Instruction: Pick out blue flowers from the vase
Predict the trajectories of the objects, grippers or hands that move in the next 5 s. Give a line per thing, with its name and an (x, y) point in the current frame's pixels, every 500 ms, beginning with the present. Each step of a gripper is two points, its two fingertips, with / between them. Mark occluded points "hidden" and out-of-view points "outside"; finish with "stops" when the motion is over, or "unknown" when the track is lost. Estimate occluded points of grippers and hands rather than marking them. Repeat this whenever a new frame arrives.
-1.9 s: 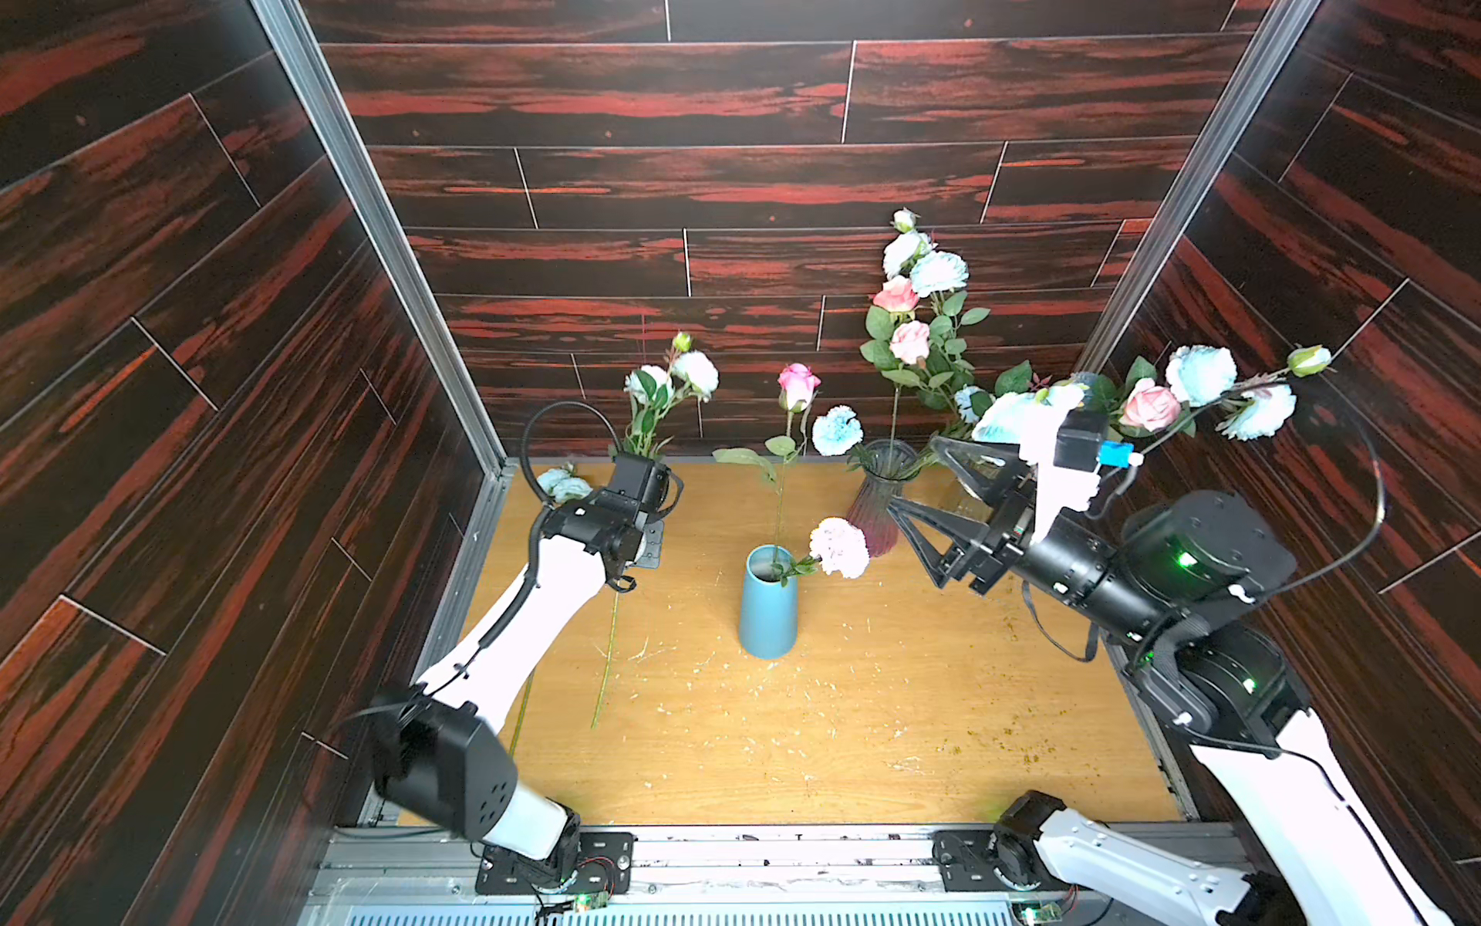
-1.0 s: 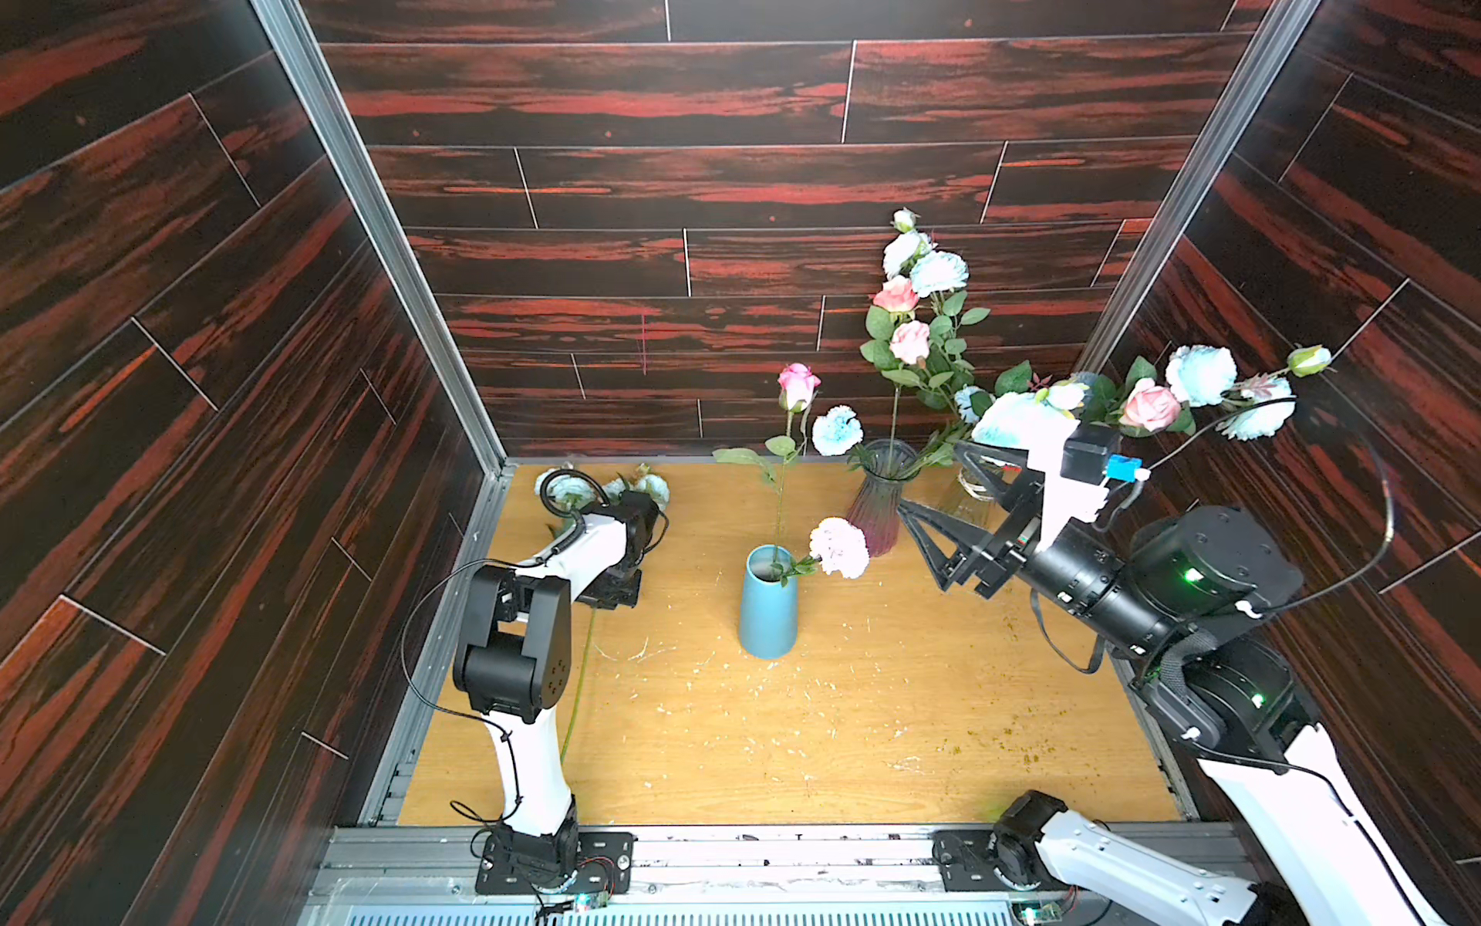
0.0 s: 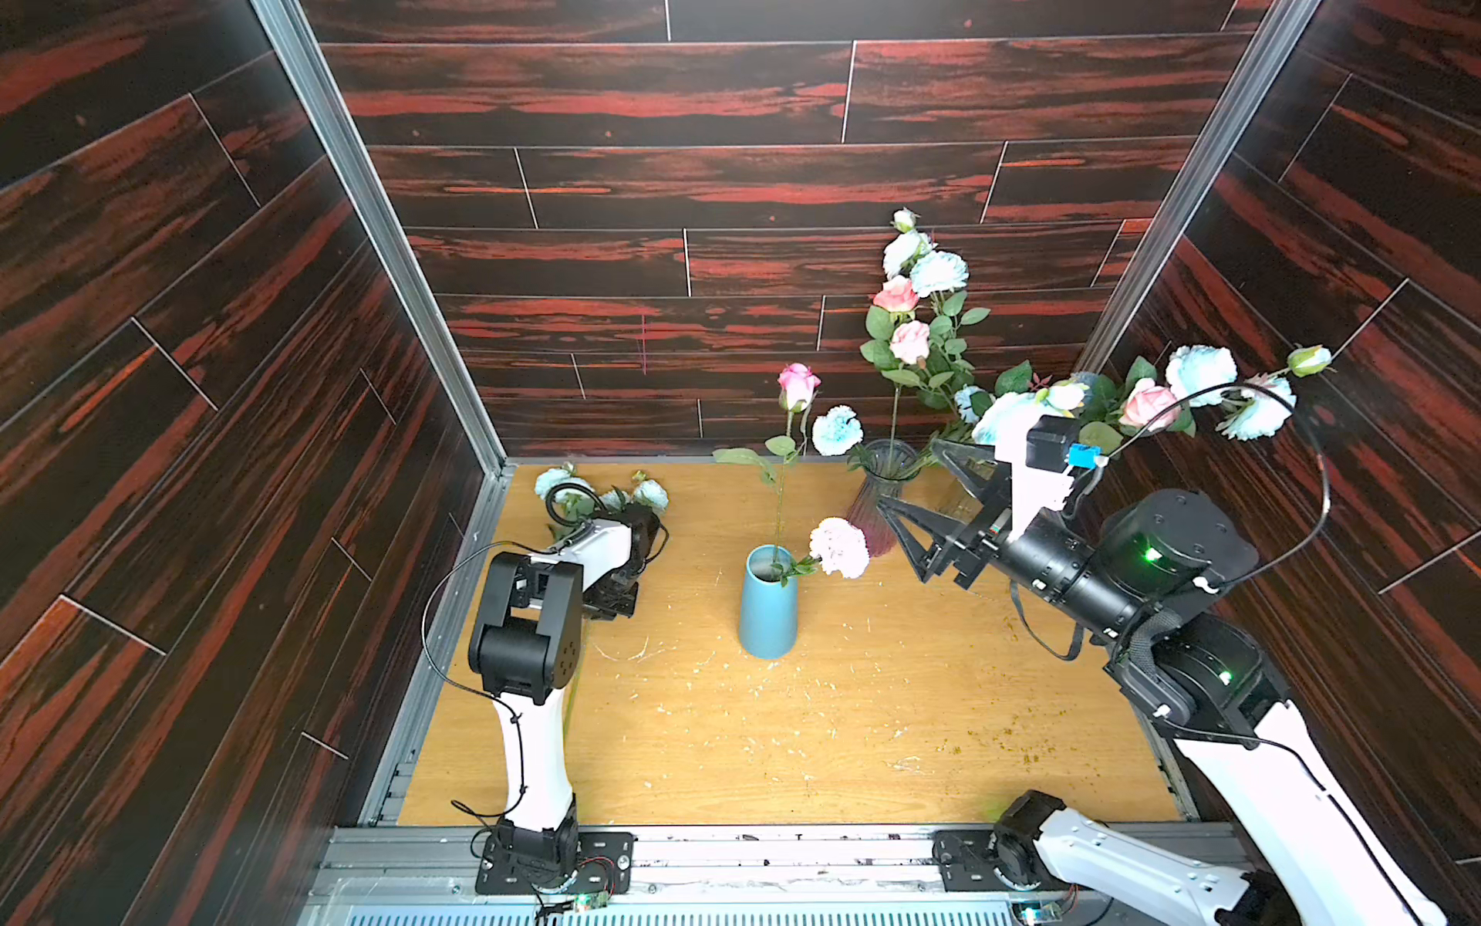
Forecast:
blue ceramic vase: (768, 602) (768, 602) (768, 602) (768, 602) (768, 602) (768, 602) (768, 602) (765, 598) (758, 581) (705, 508) (698, 491)
bright pink rose: (780, 475) (780, 475) (780, 475) (780, 475) (780, 475) (780, 475) (780, 475) (785, 471) (767, 455) (716, 404) (721, 394)
pale pink carnation: (817, 558) (817, 558) (817, 558) (817, 558) (817, 558) (817, 558) (815, 558) (803, 553) (775, 532) (731, 486) (735, 449)
robot's left gripper: (586, 616)/(592, 618) (582, 593)/(609, 599) (656, 541)/(695, 540) (675, 537)/(710, 538) (698, 546)/(731, 550) (731, 537)/(762, 542) (734, 553)/(757, 559) (742, 559)/(749, 561) (724, 539)/(730, 541) (667, 475)/(673, 476) (664, 460)/(691, 466)
robot's right gripper: (878, 498)/(930, 447) (870, 497)/(922, 446) (867, 503)/(912, 466) (874, 546)/(911, 535) (847, 569)/(877, 564) (848, 590)/(878, 586) stops

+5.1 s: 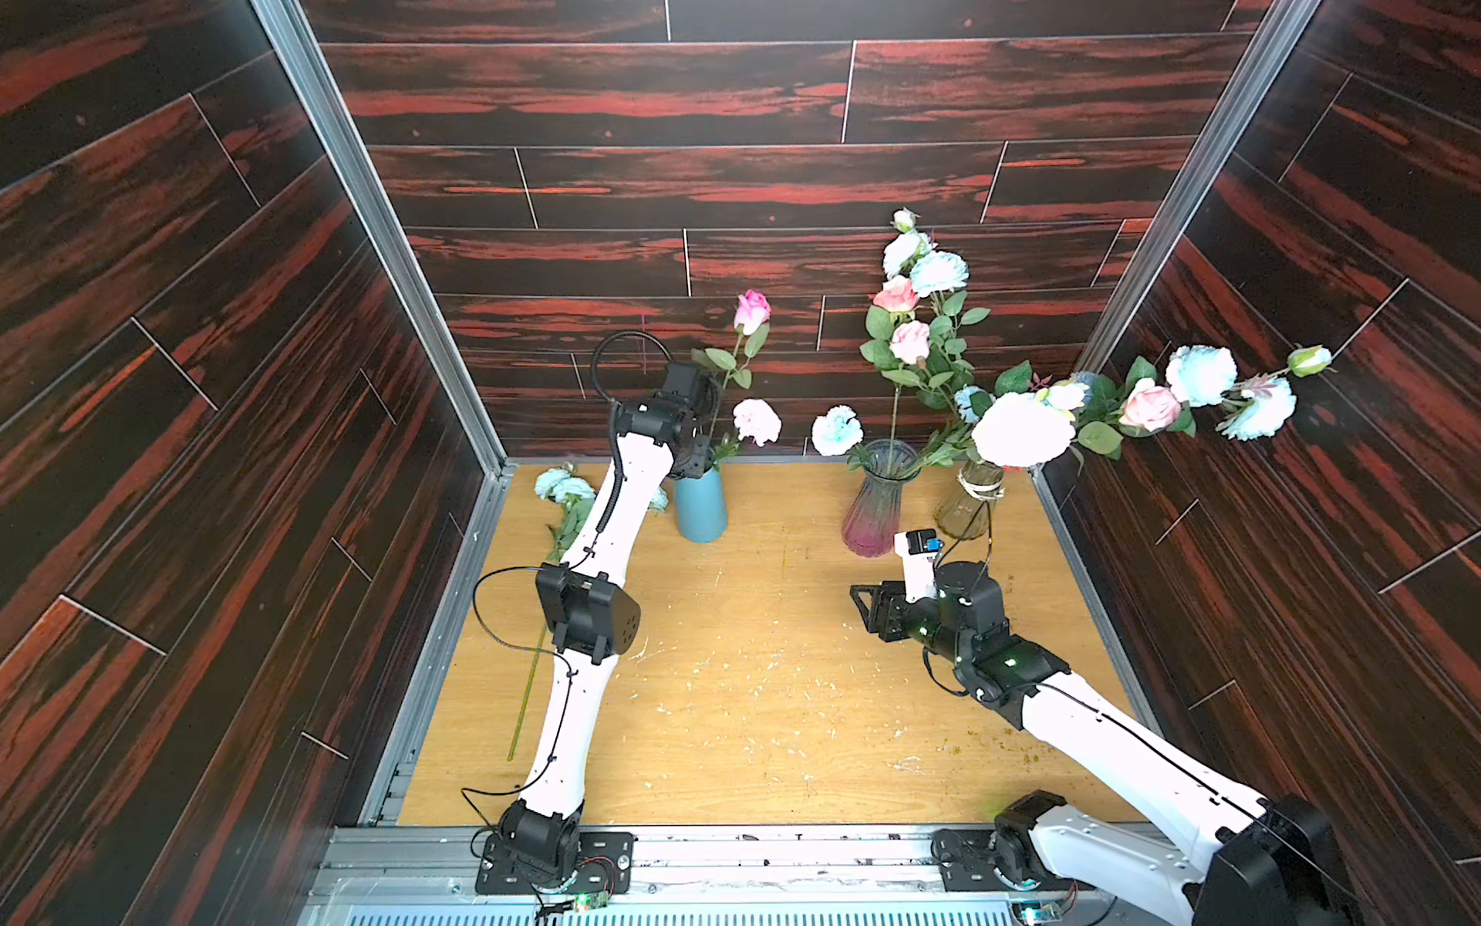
bright pink rose: (724, 394) (743, 405) (687, 384) (656, 388) stops
pale pink carnation: (738, 442) (761, 454) (717, 410) (725, 414) (687, 405) (716, 405) stops
purple glass vase: (879, 498) (879, 498) (879, 498) (879, 498) (879, 498) (879, 498) (879, 498) (879, 498) (879, 499) (879, 500) (857, 520)
pale blue carnation: (854, 451) (854, 451) (854, 451) (854, 451) (854, 451) (854, 451) (863, 455) (863, 455) (860, 453) (857, 452) (826, 474)
red flower: hidden hidden hidden hidden hidden (979, 461) (986, 453) (986, 455) (984, 458) (982, 462) (963, 486)
robot's left gripper: (664, 458)/(692, 465) (668, 458)/(708, 469) (665, 437)/(704, 447) (665, 454)/(705, 464) (657, 422)/(706, 430) (658, 547)/(701, 550) (660, 559)/(701, 561) (668, 564)/(708, 566) stops
robot's right gripper: (851, 590)/(882, 586) (851, 590)/(882, 586) (851, 590)/(881, 586) (851, 590)/(881, 586) (850, 591)/(880, 588) (876, 557)/(912, 554) (864, 510)/(897, 502) (871, 481)/(904, 471) (867, 479)/(897, 469) (869, 481)/(894, 473) (883, 477)/(892, 474)

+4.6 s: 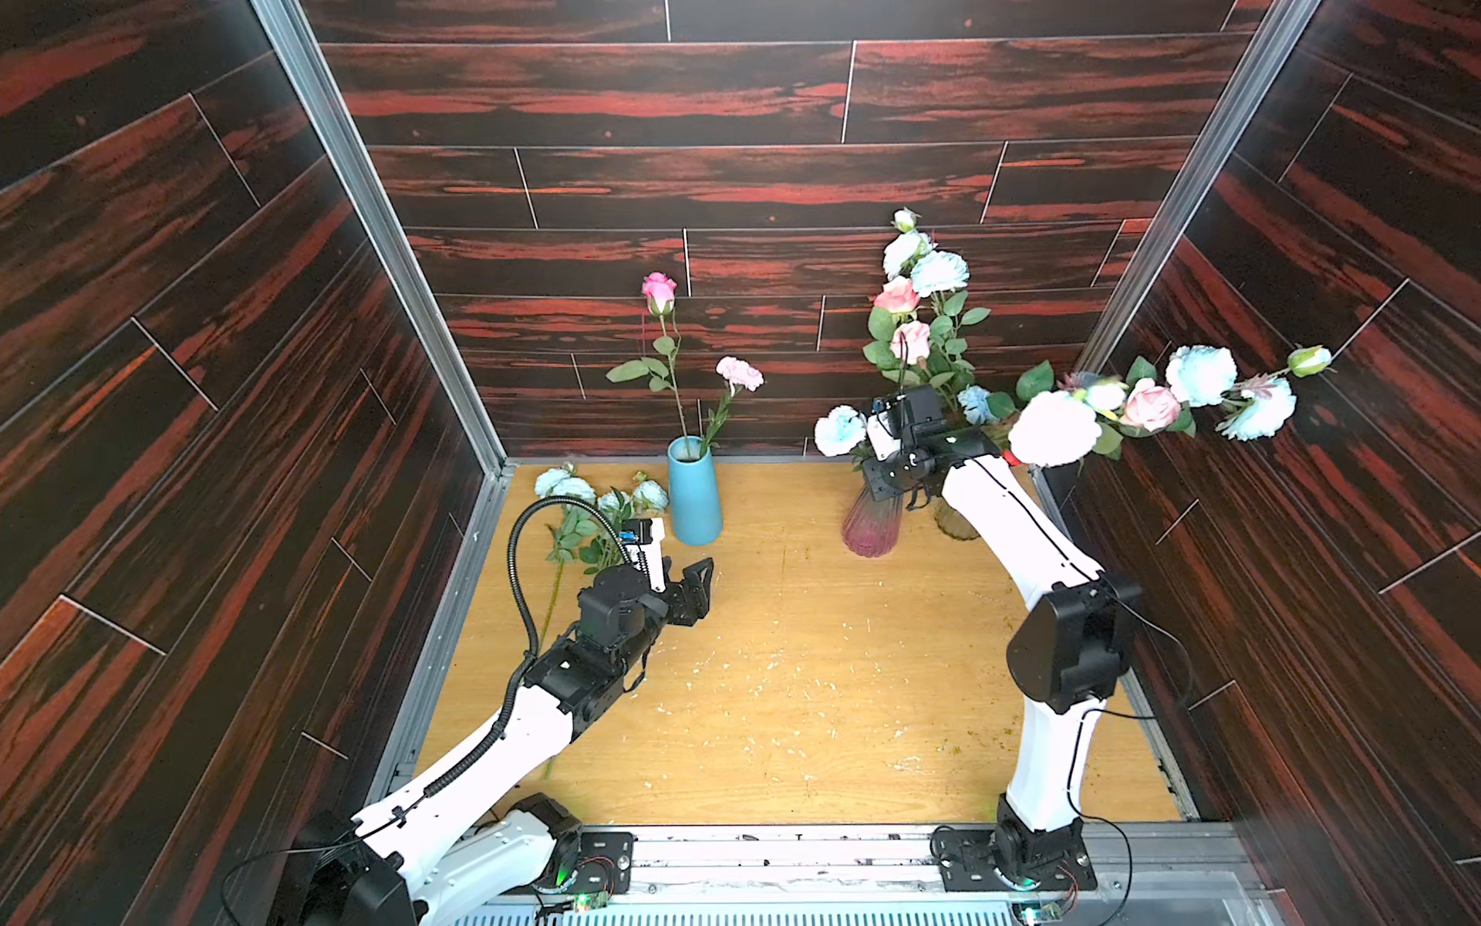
purple glass vase: (879, 500) (852, 525) (824, 550) (800, 582) (782, 625) stops
pale blue carnation: (856, 451) (818, 479) (780, 507) (744, 539) (713, 579) (710, 581) (706, 591) (712, 595) (734, 607) (745, 609) (753, 609)
peach rose: (893, 382) (875, 402) (858, 421) (830, 448) (787, 486) stops
white flower spray with yellow bud: (1014, 431) (1002, 449) (990, 468) (972, 497) (944, 542) (945, 549) (940, 567) (945, 565) (950, 553) (952, 546) (954, 541)
small light blue flower: (951, 428) (923, 447) (894, 466) (865, 491) (835, 528) stops
red flower: (981, 463) (958, 491) (935, 520) (914, 552) (896, 590) (895, 588) (896, 581) (907, 563) stops
robot's left gripper: (672, 560)/(711, 563) (673, 560)/(712, 562) (673, 560)/(712, 562) (672, 559)/(711, 562) (667, 562)/(706, 563) (664, 562)/(703, 563) (662, 561)/(701, 562) (662, 557)/(701, 558) (659, 556)/(698, 557) (660, 576)/(698, 583) (714, 605)/(751, 622)
robot's right gripper: (869, 481)/(894, 472) (880, 479)/(888, 476) (835, 512)/(840, 509) (789, 579)/(794, 574) (771, 617)/(776, 611) (763, 624)/(779, 605) (747, 620)/(768, 592) (740, 602)/(764, 573) (762, 602)/(782, 581) (761, 589)/(781, 571) (773, 569)/(794, 552)

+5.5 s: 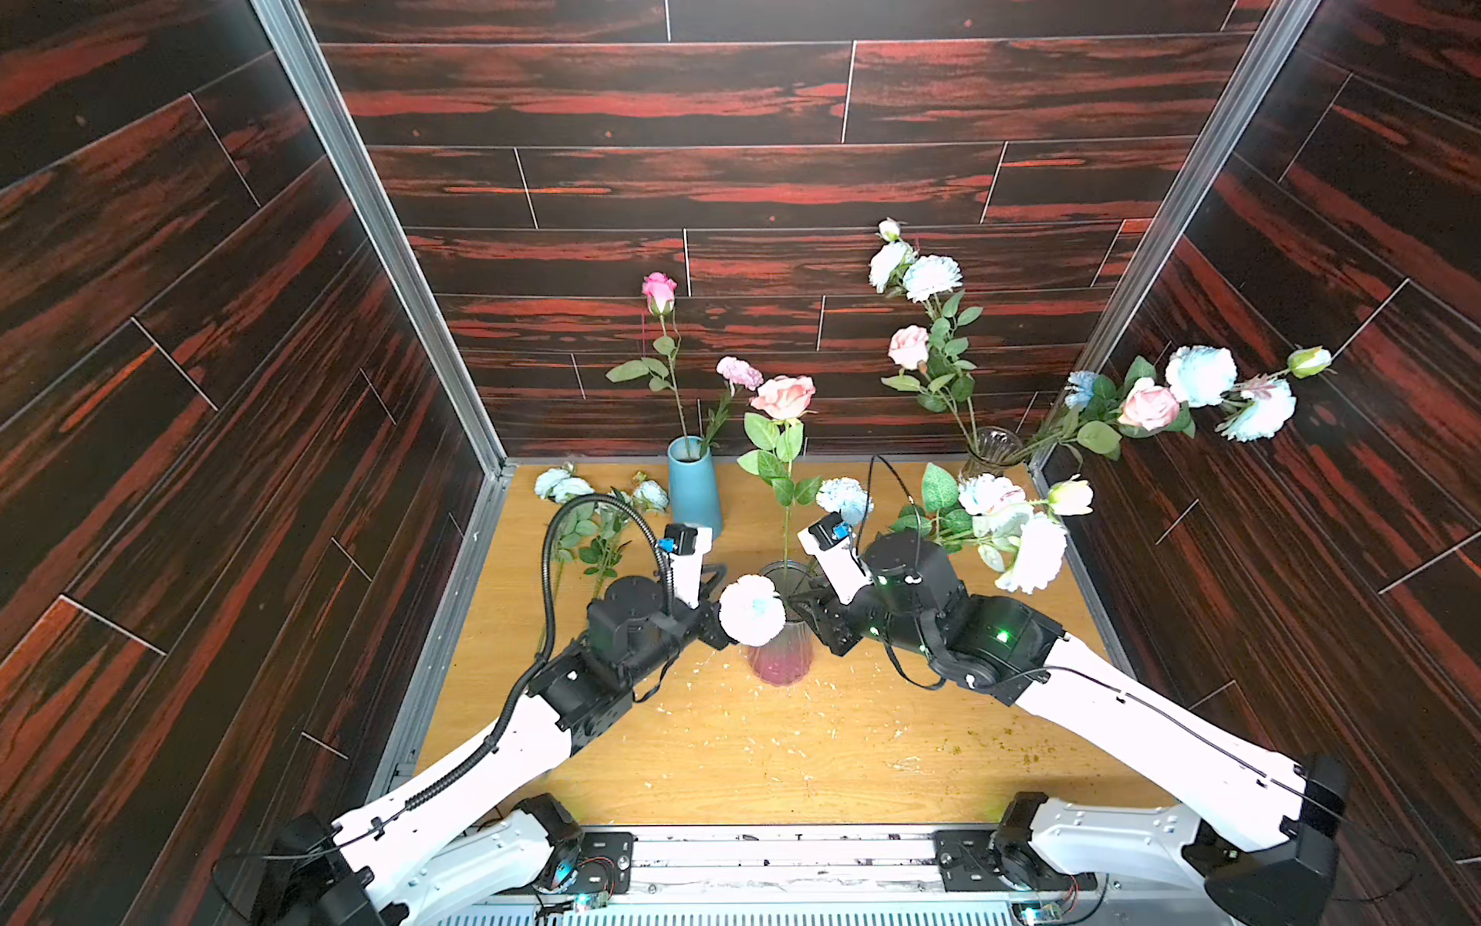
pale blue carnation: (761, 609) (766, 615) (771, 621) (775, 627) (773, 630) (755, 609) (734, 570) (713, 544) stops
peach rose: (782, 486) (782, 486) (782, 486) (782, 486) (782, 486) (790, 483) (804, 481) stops
white flower spray with yellow bud: (956, 535) (956, 535) (956, 535) (956, 535) (956, 535) (946, 531) (933, 521) (940, 509) (940, 498) (937, 493) (931, 488)
robot's left gripper: (728, 568)/(765, 583) (687, 594)/(729, 608) (697, 622)/(745, 645) (722, 580)/(773, 604) (716, 563)/(771, 583) (668, 578)/(728, 594) (673, 585)/(731, 603) (686, 580)/(743, 599) (689, 565)/(747, 582) (657, 579)/(713, 594) (648, 582)/(703, 594)
robot's right gripper: (789, 601)/(809, 585) (792, 612)/(813, 595) (792, 618)/(813, 601) (789, 617)/(810, 600) (791, 623)/(814, 604) (774, 653)/(795, 631) (751, 588)/(775, 570) (741, 590)/(764, 572) (754, 587)/(771, 574) (749, 591)/(763, 581) (748, 585)/(749, 585)

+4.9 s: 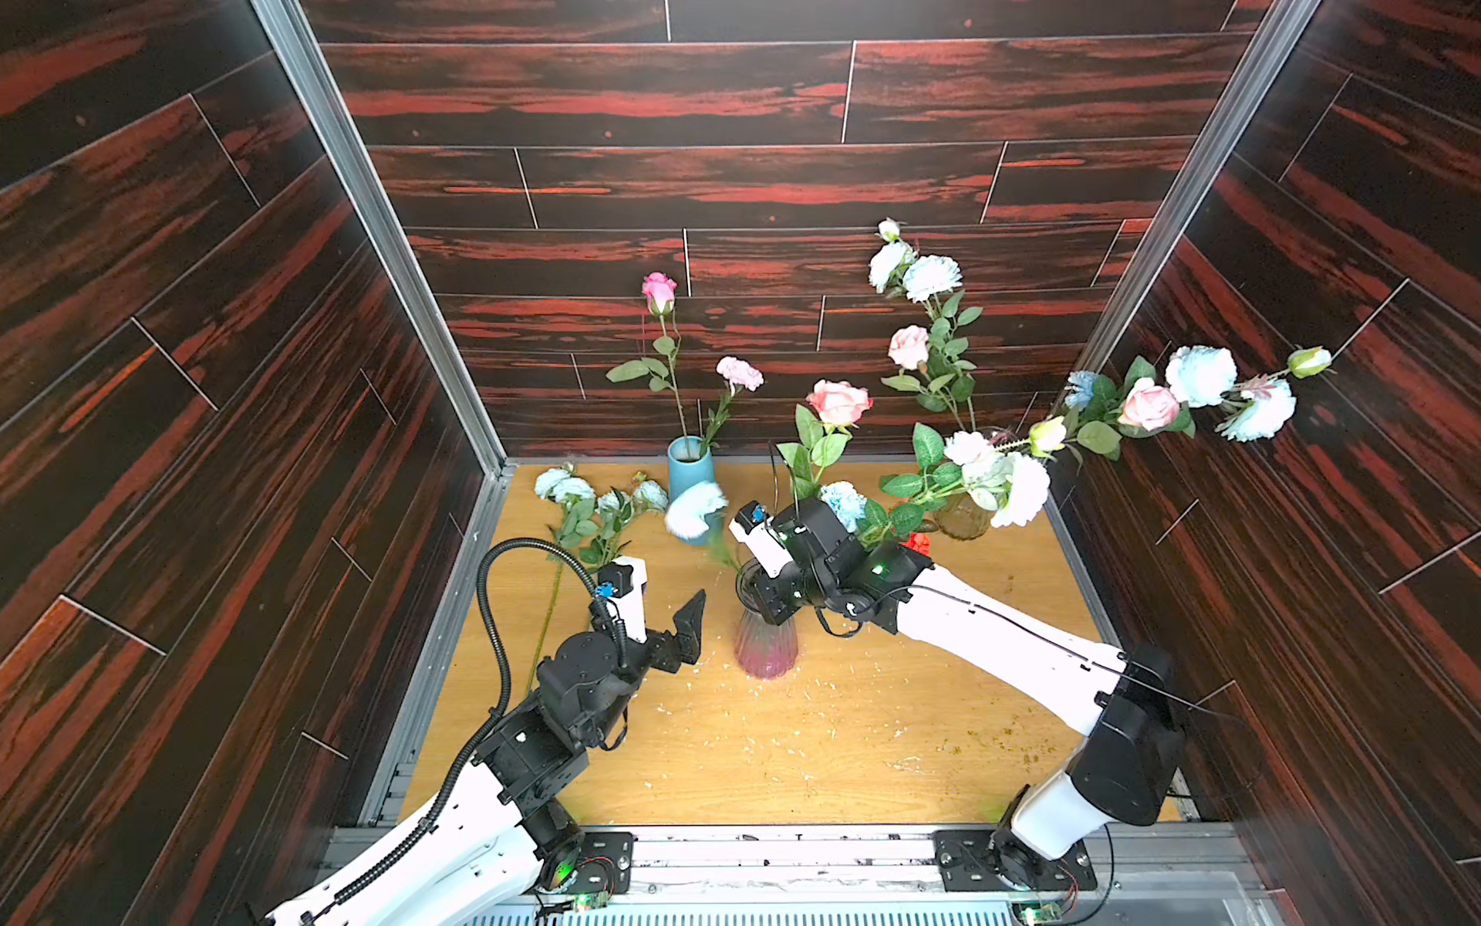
peach rose: (812, 488) (805, 486) (805, 486) (797, 485) (783, 482) stops
white flower spray with yellow bud: (935, 491) (916, 479) (930, 489) (919, 478) (899, 462) stops
small light blue flower: (824, 532) (817, 528) (817, 528) (811, 524) (802, 518) stops
red flower: (886, 556) (879, 549) (882, 553) (877, 545) (869, 531) stops
robot's left gripper: (647, 582)/(703, 594) (648, 583)/(703, 595) (657, 588)/(712, 600) (653, 580)/(704, 583) (668, 578)/(718, 581) stops

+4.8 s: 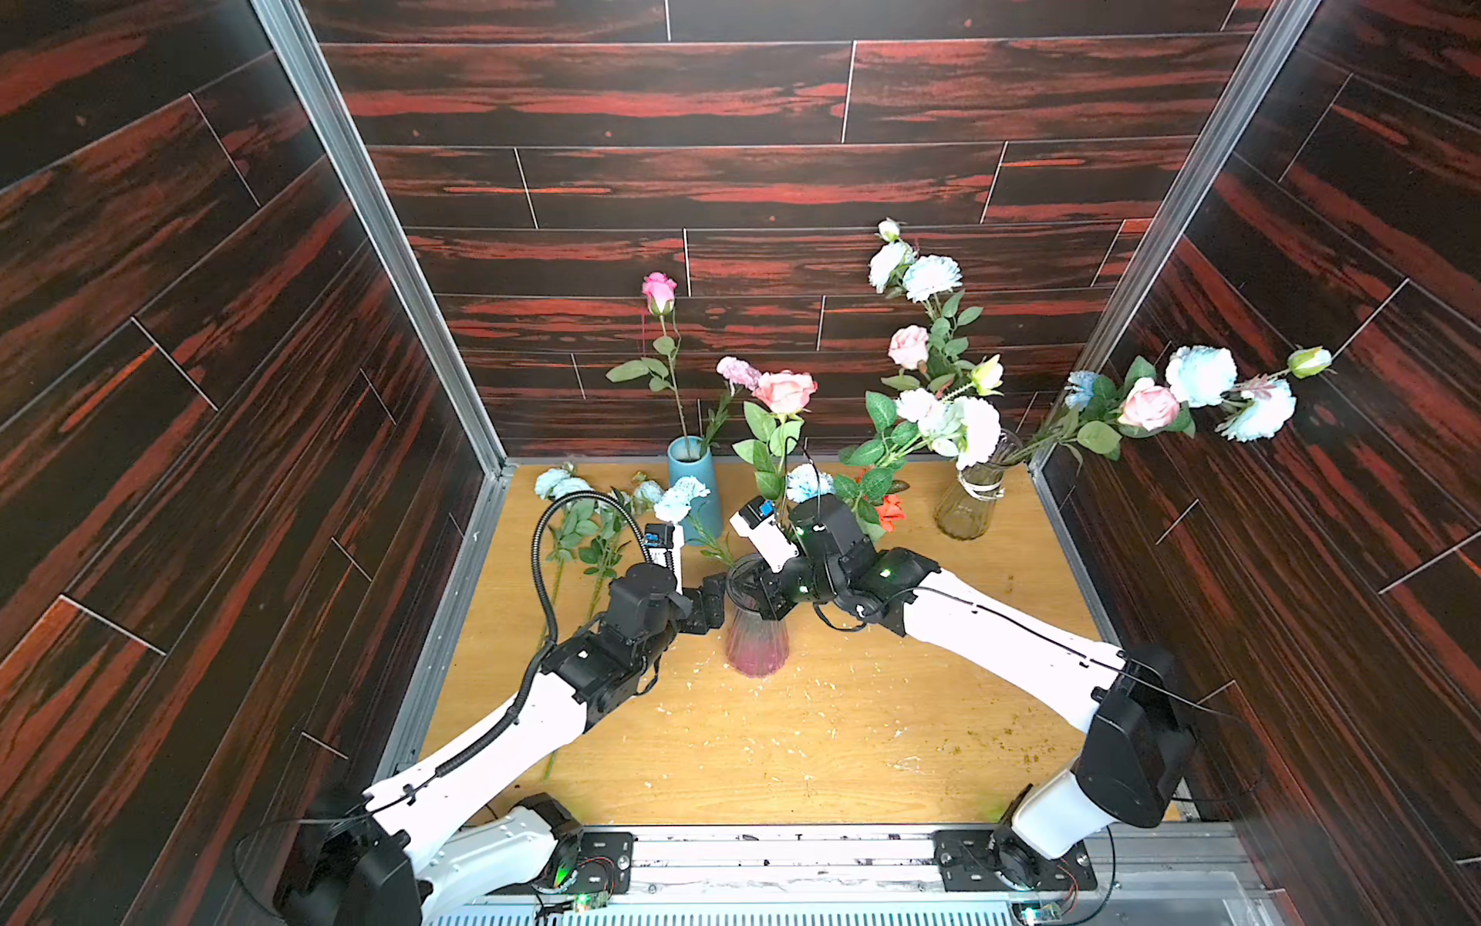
pale blue carnation: (708, 535) (703, 537) (712, 532) (720, 526) (722, 520) (729, 496) (747, 441) (753, 416) (750, 441) (747, 466) (745, 479)
robot's left gripper: (677, 575)/(725, 579) (656, 581)/(705, 582) (659, 574)/(708, 571) (677, 574)/(725, 573) (681, 572)/(728, 572) (660, 577)/(710, 577) (639, 541)/(694, 549) (655, 485)/(715, 503) (725, 543)/(753, 571) (748, 566)/(756, 577) (739, 563)/(740, 564)
robot's right gripper: (735, 583)/(736, 583) (745, 568)/(748, 566) (740, 583)/(751, 574) (739, 579)/(747, 573) (737, 576)/(738, 575) (740, 552)/(741, 552) (742, 503)/(743, 502) (752, 497)/(752, 496) (753, 557)/(753, 556) (750, 556)/(750, 555) (744, 558)/(749, 544)

